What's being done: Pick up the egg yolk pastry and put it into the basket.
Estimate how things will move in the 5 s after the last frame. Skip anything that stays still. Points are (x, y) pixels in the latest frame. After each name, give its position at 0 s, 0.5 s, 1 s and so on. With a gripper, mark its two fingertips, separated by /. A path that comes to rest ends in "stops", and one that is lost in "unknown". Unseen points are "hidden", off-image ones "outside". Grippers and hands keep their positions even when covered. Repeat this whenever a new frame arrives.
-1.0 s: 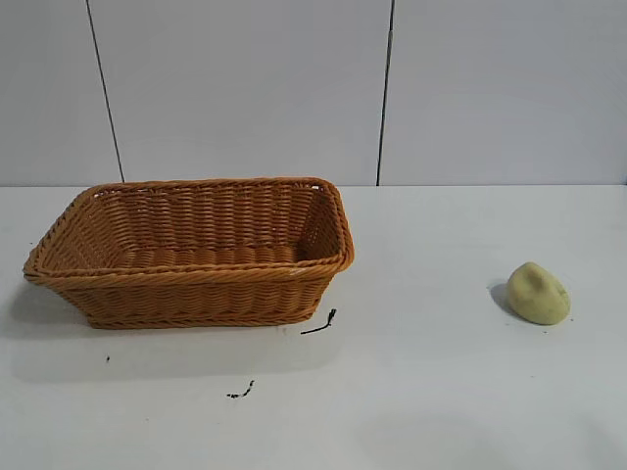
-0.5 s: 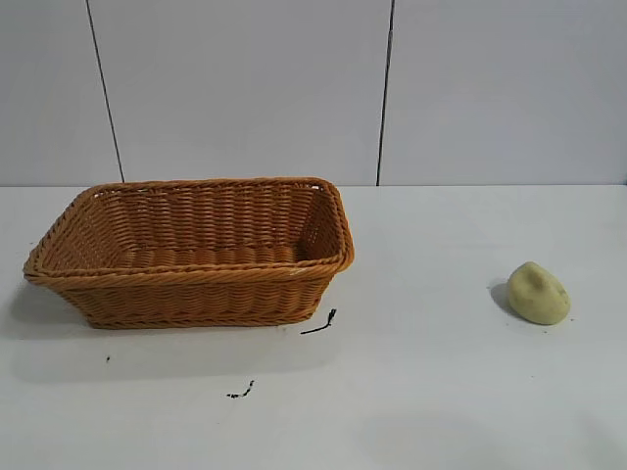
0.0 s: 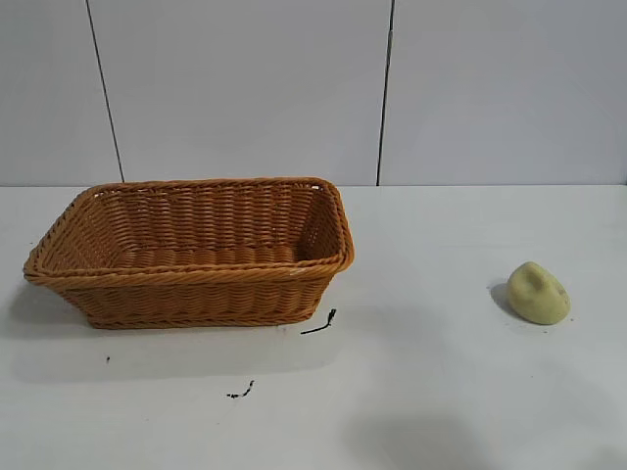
pale yellow egg yolk pastry: (538, 294) (538, 294) (538, 294) (538, 294) (539, 293) (545, 260) (543, 129) (475, 77) (264, 93) (216, 204) (214, 251)
black robot gripper: outside outside (552, 231)/(624, 226) (513, 277)/(608, 272) (510, 314)/(586, 306) (538, 278)/(573, 261) (532, 148)/(571, 129) (463, 96)/(503, 72) (256, 113)/(291, 89) (211, 225)/(239, 205) (192, 251)/(247, 231)

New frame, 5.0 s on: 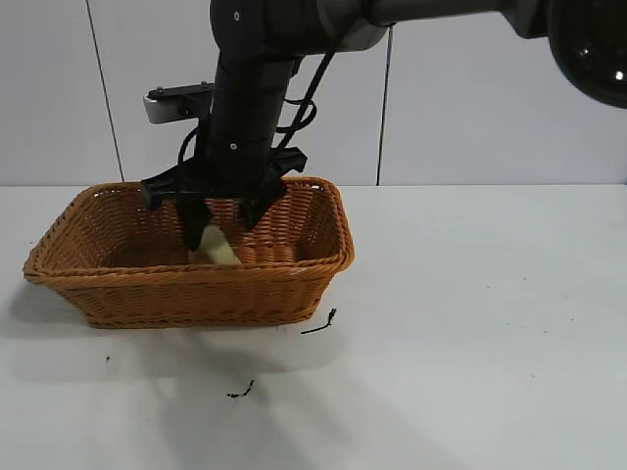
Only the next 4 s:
black robot gripper: (192, 251)/(247, 231) (172, 147)/(258, 135) (356, 115)/(425, 108) (474, 115)/(547, 113) outside outside outside outside outside

